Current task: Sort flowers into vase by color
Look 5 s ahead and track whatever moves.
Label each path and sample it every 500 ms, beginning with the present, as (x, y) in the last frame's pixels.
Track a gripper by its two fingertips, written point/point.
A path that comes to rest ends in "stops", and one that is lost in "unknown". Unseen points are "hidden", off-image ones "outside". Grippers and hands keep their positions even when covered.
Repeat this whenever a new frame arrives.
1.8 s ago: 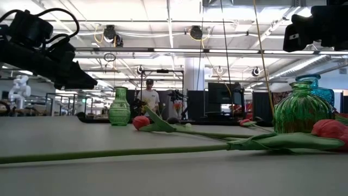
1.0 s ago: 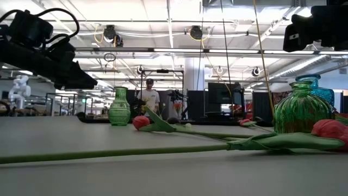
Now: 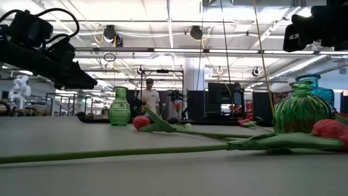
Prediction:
robot's left gripper: (94, 88)/(97, 84) (95, 86)/(98, 82) (103, 48)/(98, 37) (111, 6)/outside (144, 5)/outside (171, 26)/(164, 3) (180, 66)/(176, 48) (212, 69)/(221, 48) (235, 90)/(256, 80) (217, 135)/(237, 136) (237, 125)/(264, 119)

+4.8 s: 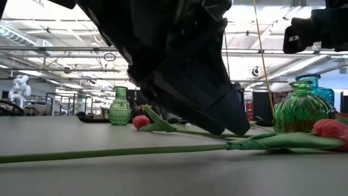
red tulip with green stem: (223, 146) (223, 146) (223, 146) (223, 146) (223, 146) (225, 146) (230, 117) (239, 44) hidden hidden hidden
red tulip with broad leaves: (174, 129) (174, 129) (174, 129) (174, 129) (174, 129) (174, 129) (173, 124) (172, 111) (170, 120) (169, 127) (171, 128)
robot's left gripper: (224, 133)/(247, 132) (233, 122)/(260, 117) (237, 125)/(263, 122) (234, 149)/(261, 153) (237, 149)/(257, 152) (251, 154)/(256, 155) (254, 153)/(255, 153) (250, 43)/(251, 43) (168, 5)/(169, 5) outside outside
robot's right gripper: (310, 15)/(292, 21) (310, 15)/(292, 21) (310, 15)/(292, 21) (310, 20)/(292, 26) (310, 20)/(292, 26) (310, 20)/(292, 26) (310, 20)/(292, 26) (310, 21)/(292, 27) (310, 22)/(292, 28) (310, 25)/(292, 31) (310, 26)/(292, 32)

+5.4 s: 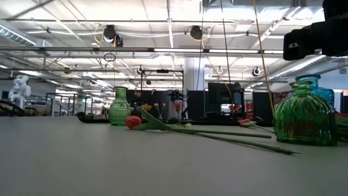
red tulip with green stem: (46, 2) (56, 22) (50, 30) (57, 29) (58, 27) (48, 26) (48, 22) (72, 10) (87, 1) (109, 8) (112, 28)
robot's left gripper: outside (70, 17)/(71, 17) (60, 27)/(60, 26) (72, 22)/(72, 22) (71, 19)/(71, 19) (56, 22)/(56, 22) (60, 21)/(60, 21) outside outside (115, 2)/(116, 2) (118, 22)/(118, 22)

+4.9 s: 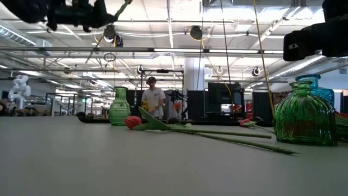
red tulip with green stem: (110, 27) (118, 33) (125, 39) (128, 41) (129, 42) (133, 47) (138, 52) (137, 61) (137, 70) (126, 64) (119, 61)
robot's left gripper: (117, 18)/(117, 18) (125, 30)/(125, 30) (129, 33)/(129, 32) (133, 33)/(133, 33) (135, 36)/(135, 36) (136, 38)/(137, 37) (144, 41)/(144, 41) (147, 52)/(148, 52) (144, 57)/(145, 56) (129, 42)/(132, 39) (115, 38)/(117, 34)

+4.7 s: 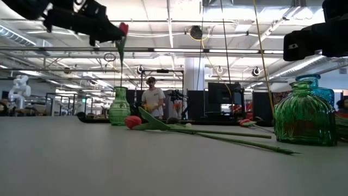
robot's left gripper: (122, 37)/(125, 33) (116, 42)/(118, 39) (114, 64)/(117, 63) (98, 67)/(101, 65) (101, 56)/(100, 51) (99, 45)/(94, 35) (101, 62)/(97, 53) (107, 68)/(102, 59) (109, 69)/(106, 61) stops
robot's right gripper: (310, 29)/(293, 35) (310, 29)/(293, 35) (310, 29)/(293, 35) (310, 29)/(293, 35) (310, 29)/(293, 35) (310, 29)/(293, 35) (310, 28)/(292, 34) (310, 25)/(292, 34) (286, 18)/(276, 30) (268, 16)/(265, 27) (253, 30)/(256, 39)

